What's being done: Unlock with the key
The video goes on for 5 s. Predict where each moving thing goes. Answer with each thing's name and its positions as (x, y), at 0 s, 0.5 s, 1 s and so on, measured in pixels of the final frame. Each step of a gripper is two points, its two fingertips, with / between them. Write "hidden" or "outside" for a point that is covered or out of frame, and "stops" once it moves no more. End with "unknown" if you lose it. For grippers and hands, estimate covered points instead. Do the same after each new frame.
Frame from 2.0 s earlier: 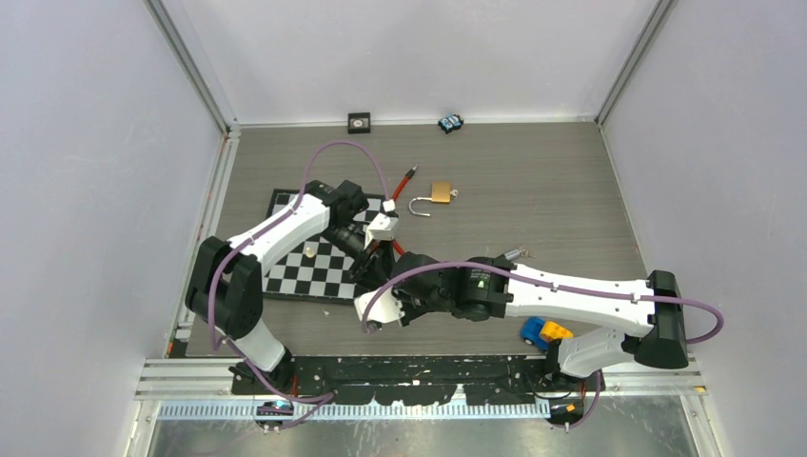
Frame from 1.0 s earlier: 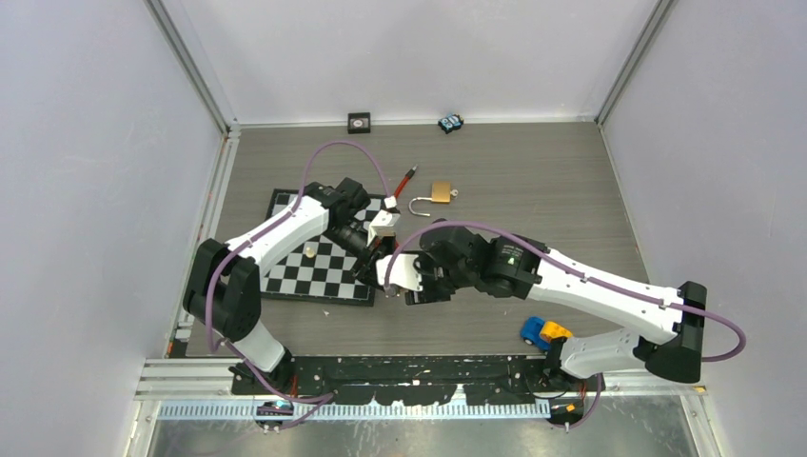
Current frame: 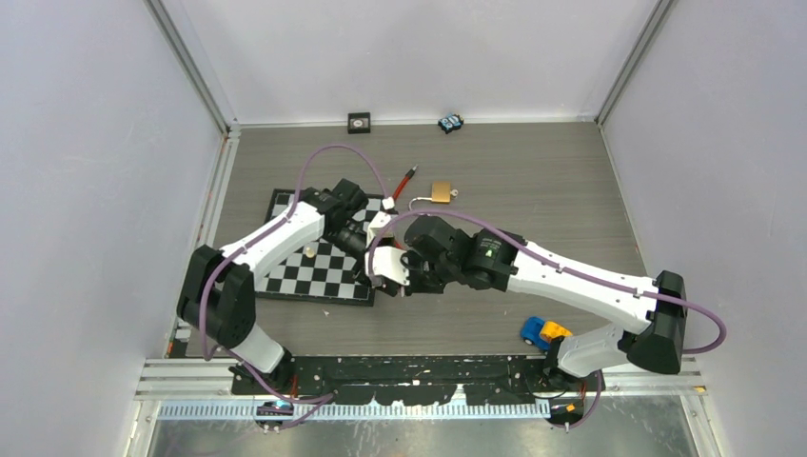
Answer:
robot's left gripper: (403, 282)/(398, 293) (404, 274)/(402, 284) (403, 257)/(403, 269) (412, 244)/(414, 257) (410, 234)/(413, 248) (410, 234)/(414, 248) (410, 230)/(414, 244) (403, 212)/(414, 248) (420, 224)/(423, 245) (423, 229)/(425, 241) (410, 212)/(417, 228)
robot's right gripper: (410, 281)/(410, 280) (412, 271)/(413, 269) (429, 242)/(441, 229) (419, 233)/(431, 230) (413, 237)/(422, 236) (411, 239)/(417, 239) (412, 238)/(412, 238) (430, 229)/(432, 229) stops

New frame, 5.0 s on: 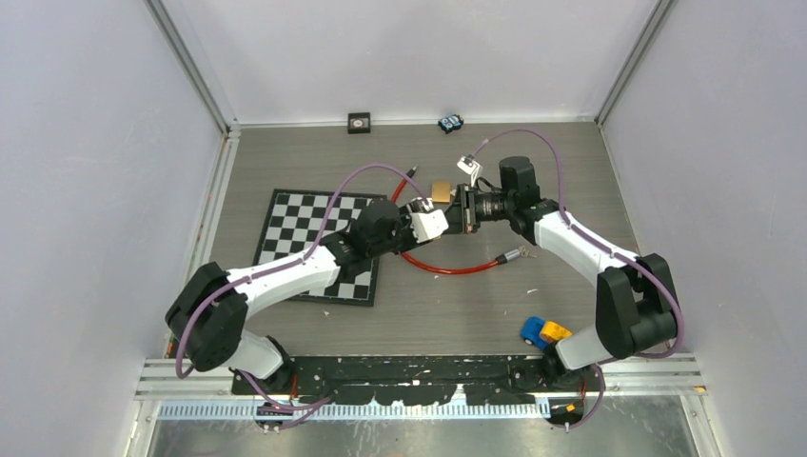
small brass padlock: hidden (445, 225) (449, 224) (454, 231) (453, 240) (449, 235) (449, 231) stops
robot's left gripper: (412, 216)/(418, 230) (399, 197)/(414, 222) (389, 195)/(409, 228) (389, 195)/(409, 229) (389, 195)/(409, 229) (389, 196)/(409, 230) (390, 199)/(409, 234) (390, 199)/(410, 234) (390, 199)/(410, 234) (390, 199)/(409, 234) (350, 181)/(380, 209)
robot's right gripper: (430, 231)/(431, 231) (432, 228)/(433, 228) (456, 218)/(458, 219) (456, 229)/(458, 230) (456, 241)/(458, 242) (449, 231)/(451, 232) (447, 228)/(454, 232) (450, 223)/(462, 230) (445, 225)/(464, 229) (454, 225)/(476, 227) (489, 201)/(515, 205)

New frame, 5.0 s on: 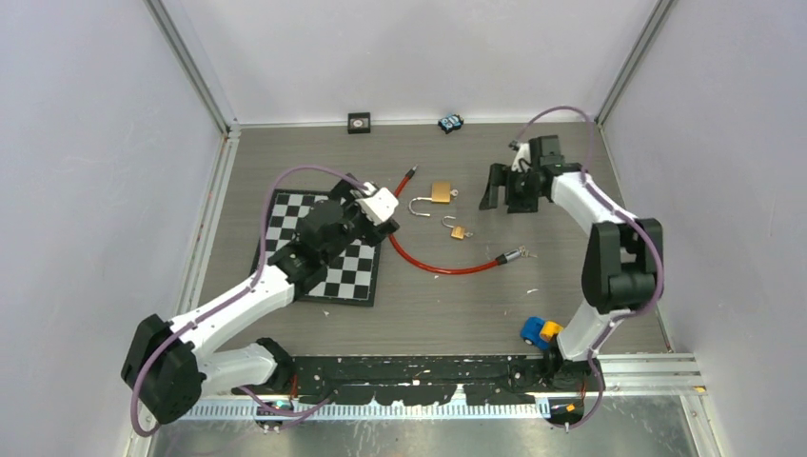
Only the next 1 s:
robot's left gripper: (358, 183)/(386, 213) (288, 178)/(328, 191) (269, 190)/(311, 201)
robot's right gripper: (482, 207)/(508, 210) (539, 176)/(573, 183) (554, 184)/(594, 190)

